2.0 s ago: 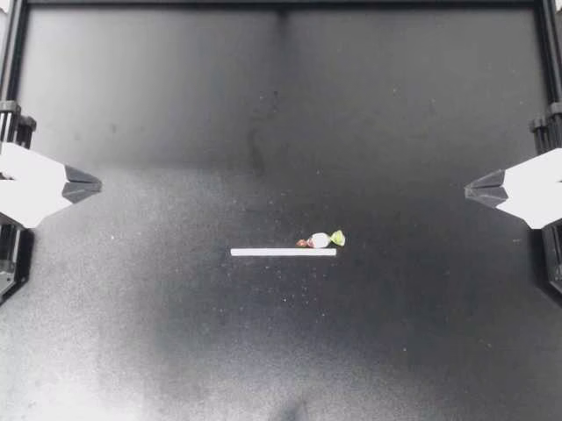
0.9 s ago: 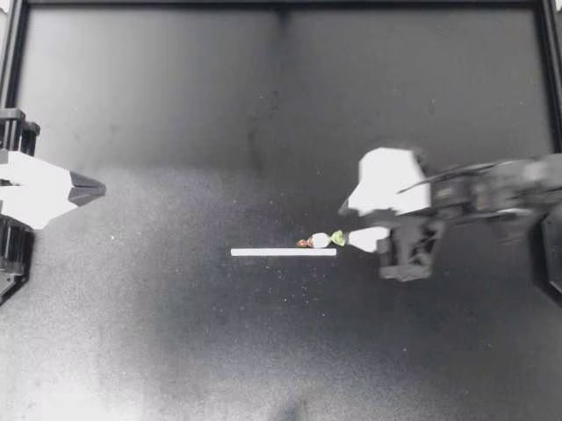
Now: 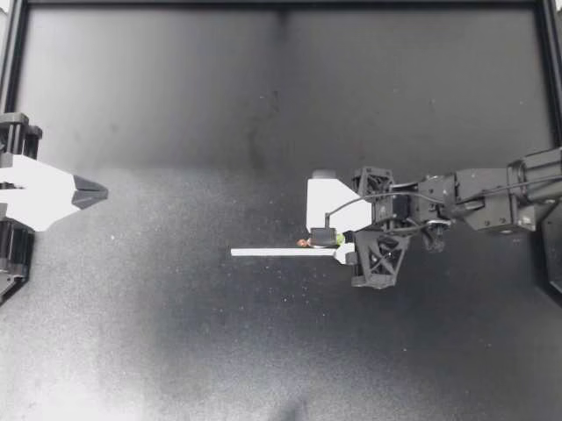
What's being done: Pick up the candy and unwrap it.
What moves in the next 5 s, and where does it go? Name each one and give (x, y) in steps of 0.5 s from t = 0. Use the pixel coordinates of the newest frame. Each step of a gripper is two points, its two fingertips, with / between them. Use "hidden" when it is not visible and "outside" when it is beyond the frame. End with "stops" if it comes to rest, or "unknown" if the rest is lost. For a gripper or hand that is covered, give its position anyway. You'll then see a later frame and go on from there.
red, white and green candy wrapper: (321, 240) (317, 250) (295, 230) (283, 225) (270, 220) (260, 217) (259, 216) (258, 211) (263, 207) (261, 210) (265, 207)
robot's left gripper: (89, 190)/(89, 193) (92, 193)/(92, 195) (136, 204)/(135, 217) (185, 192)/(184, 236) (212, 191)/(210, 235) (228, 193)/(227, 236) (227, 213)/(227, 213) (217, 209)/(217, 209) (235, 209)/(235, 209) (220, 206)/(220, 206) (230, 206)/(230, 206)
robot's right gripper: (340, 255)/(340, 218) (341, 239)/(341, 236) (320, 224)/(320, 224) (303, 212)/(303, 212) (292, 218)/(292, 217) (287, 216)/(287, 216) (287, 216)/(287, 216) (298, 217)/(298, 217) (283, 210)/(283, 210) (299, 215)/(299, 215) (292, 213)/(292, 213)

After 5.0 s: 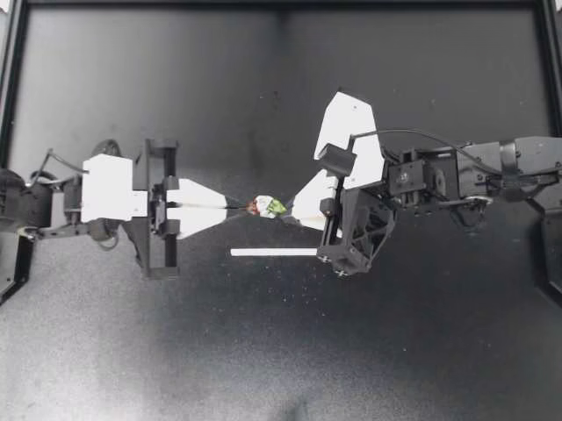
red, white and green candy wrapper: (265, 207) (267, 206) (263, 211) (263, 214) (264, 215) (262, 216) (261, 218) (258, 217) (258, 217) (266, 209) (265, 233)
white oval candy: hidden hidden hidden hidden hidden hidden hidden hidden hidden (263, 284) (285, 306)
robot's left gripper: (230, 206)/(230, 206) (235, 205)/(235, 205) (227, 209)/(227, 209) (225, 213)/(225, 213) (226, 214)/(226, 214) (226, 217)/(226, 217) (224, 217)/(224, 219) (236, 190)/(238, 239) (246, 181)/(250, 227) (239, 174)/(246, 219) (230, 180)/(234, 215)
robot's right gripper: (292, 213)/(292, 213) (289, 214)/(290, 211) (291, 247)/(291, 192) (283, 239)/(281, 181) (273, 240)/(270, 184) (268, 217)/(268, 204) (268, 210)/(268, 210) (267, 208)/(267, 207) (267, 218)/(267, 218) (273, 220)/(273, 220) (279, 201)/(279, 200)

